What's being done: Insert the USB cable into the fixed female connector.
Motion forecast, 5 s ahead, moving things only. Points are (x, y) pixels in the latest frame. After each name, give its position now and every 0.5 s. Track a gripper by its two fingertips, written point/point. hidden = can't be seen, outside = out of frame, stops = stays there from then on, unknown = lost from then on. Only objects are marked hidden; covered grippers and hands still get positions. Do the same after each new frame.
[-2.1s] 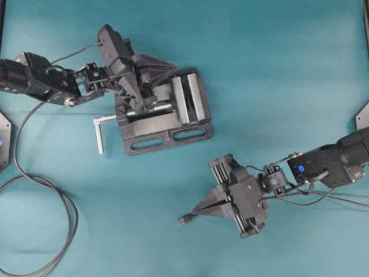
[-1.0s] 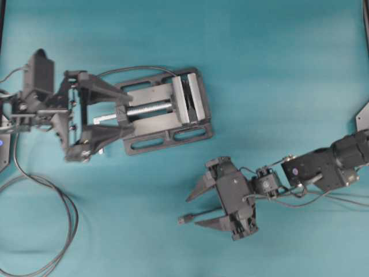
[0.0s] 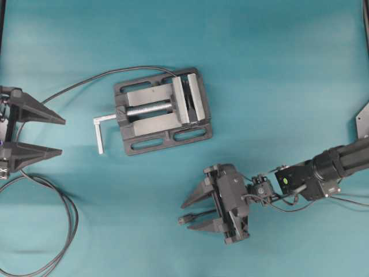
black USB cable plug: (186, 219) (186, 218) (183, 219) (182, 222) (184, 204) (187, 186) (190, 170) (197, 160) (199, 150) (198, 142) (194, 137)
robot's left gripper: (63, 116)/(58, 157) (62, 115)/(58, 156) (62, 115)/(58, 156) (62, 116)/(58, 156) (62, 116)/(58, 156) (62, 115)/(58, 155) (62, 115)/(58, 155) (62, 125)/(55, 165) (61, 129)/(54, 169) stops
robot's right gripper: (190, 232)/(182, 206) (194, 227)/(190, 213) (191, 227)/(188, 216) (189, 228)/(186, 218) (185, 221)/(183, 210) (196, 195)/(199, 185) (185, 175)/(192, 167) (191, 165)/(201, 160) (197, 154)/(208, 150) (194, 146)/(204, 143) (191, 140)/(201, 138)

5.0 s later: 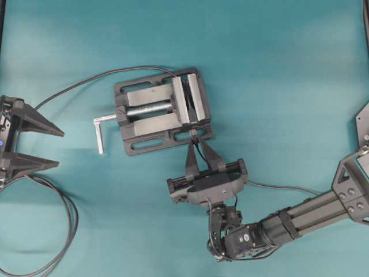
black USB cable plug: (194, 137) (196, 133) (196, 131) (196, 129) (195, 128) (195, 127) (195, 127) (195, 125) stops
robot's right gripper: (191, 140)/(201, 138) (193, 138)/(204, 136) (193, 134)/(204, 132) (193, 133)/(204, 131) (191, 131)/(202, 130) (191, 130)/(202, 128) (194, 127)/(205, 125) (194, 124)/(204, 123) (191, 120)/(202, 118) stops

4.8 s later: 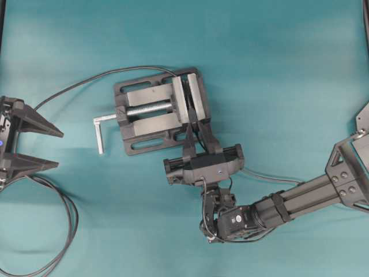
robot's left gripper: (61, 130)/(54, 170) (61, 130)/(54, 170) (61, 130)/(54, 170) (61, 130)/(54, 170) (61, 128)/(54, 168) (61, 127)/(55, 167) (61, 127)/(55, 167) (61, 127)/(55, 167) (62, 126)/(55, 166) (62, 123)/(55, 164) (61, 121)/(52, 163)
robot's right gripper: (188, 120)/(199, 118) (188, 120)/(199, 118) (188, 120)/(200, 118) (182, 121)/(206, 117) (191, 126)/(216, 124) (191, 138)/(217, 134) (199, 135)/(223, 128) (214, 125)/(238, 113) (241, 117)/(260, 102) (263, 109)/(276, 90) (304, 115)/(309, 94)

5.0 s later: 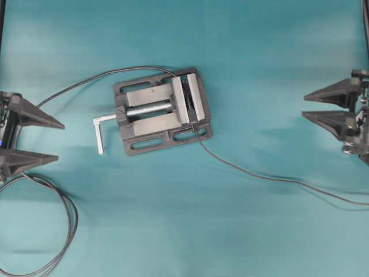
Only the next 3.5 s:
robot's right gripper: (304, 114)/(309, 93) (307, 124)/(310, 100) (306, 145)/(304, 121) (317, 178)/(309, 155) (321, 186)/(312, 163) (321, 186)/(312, 163) (321, 186)/(312, 163) (309, 146)/(307, 124)

